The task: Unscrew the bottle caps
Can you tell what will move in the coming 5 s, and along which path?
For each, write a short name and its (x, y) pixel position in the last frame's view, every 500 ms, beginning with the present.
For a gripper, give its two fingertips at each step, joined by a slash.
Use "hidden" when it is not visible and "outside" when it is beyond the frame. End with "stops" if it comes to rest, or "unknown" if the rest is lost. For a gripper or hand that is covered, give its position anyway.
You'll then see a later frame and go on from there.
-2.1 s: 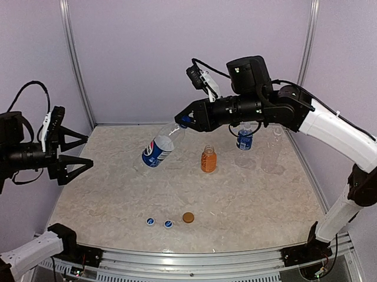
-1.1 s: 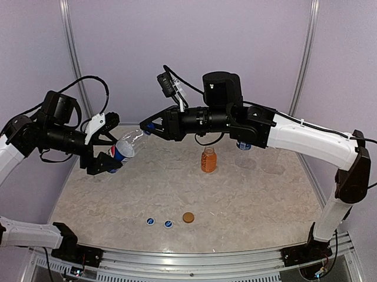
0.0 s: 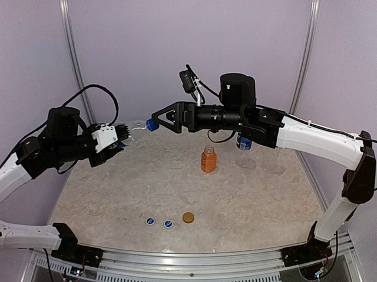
clear Pepsi bottle with blue label: (118, 135) (122, 128) (123, 127) (118, 142) (110, 168) (108, 184) (113, 174) (118, 155) (120, 145) (117, 147) (111, 162)
dark blue bottle cap: (153, 124) (156, 122) (157, 121) (153, 136) (147, 163) (147, 181) (151, 167) (154, 146) (154, 136) (151, 138) (147, 157)
robot's left gripper: (117, 135)/(122, 149) (116, 118)/(121, 131) (116, 118)/(121, 130) (117, 118)/(121, 130) (113, 157)/(114, 170) (110, 187)/(107, 199) (114, 175)/(113, 186) (118, 150)/(120, 160) (117, 141)/(119, 150) (116, 142)/(118, 150) (111, 162)/(111, 171)
robot's right gripper: (152, 118)/(166, 116) (153, 118)/(162, 119) (154, 118)/(160, 120) (155, 122)/(159, 122) (145, 159)/(146, 150) (150, 190)/(145, 181) (156, 194)/(152, 157) (160, 130)/(176, 115) (152, 135)/(162, 134) (152, 135)/(156, 135) (144, 162)/(147, 154)

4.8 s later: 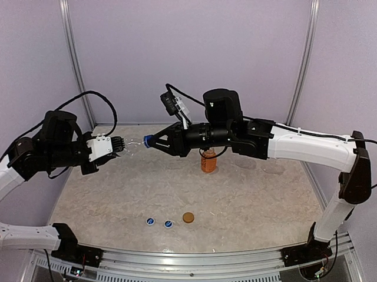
clear Pepsi bottle with blue label: (113, 149) (106, 190) (106, 193) (106, 189) (109, 171) (117, 147) (118, 145) (114, 152) (106, 168) (105, 186) (108, 166)
dark blue bottle cap: (148, 141) (145, 191) (144, 194) (144, 189) (146, 164) (151, 138) (151, 136) (148, 143) (143, 158) (144, 182) hidden
robot's left gripper: (113, 148)/(115, 157) (110, 190)/(107, 198) (111, 193)/(109, 201) (110, 193)/(108, 200) (112, 165)/(112, 173) (113, 141)/(115, 149) (114, 140)/(116, 148) (114, 141)/(116, 149) (112, 161)/(112, 169) (111, 186)/(109, 194) (110, 182)/(110, 189)
robot's right gripper: (148, 144)/(152, 141) (148, 197)/(146, 187) (151, 196)/(146, 192) (153, 198)/(142, 184) (148, 157)/(160, 117) (148, 133)/(162, 127) (145, 134)/(153, 132) (147, 136)/(152, 135) (141, 155)/(143, 148) (146, 188)/(143, 178) (169, 161)/(170, 150)

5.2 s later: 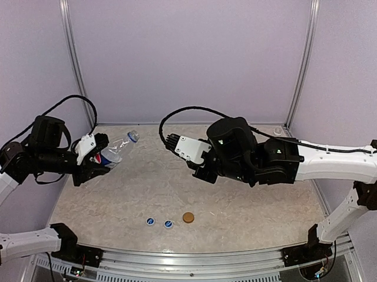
clear Pepsi bottle with blue label: (109, 157) (100, 161) (98, 163) (98, 165) (101, 165) (109, 164) (164, 162) (176, 160) (176, 155) (177, 150) (176, 149)
robot's left gripper: (107, 164)/(108, 170) (102, 167)/(106, 171) (100, 170)/(103, 174) (103, 170)/(105, 179) (107, 172)/(108, 181) (107, 169)/(108, 181) (88, 157)/(100, 161) (71, 156)/(84, 152) stops
robot's right gripper: (184, 160)/(188, 151) (204, 216)/(208, 211) (196, 226)/(212, 210) (144, 159)/(161, 142) (99, 140)/(113, 125) (100, 134)/(105, 127) (154, 134)/(161, 129) (170, 139)/(176, 135) (162, 141)/(178, 130) (163, 132)/(186, 117) (277, 96)/(302, 98)

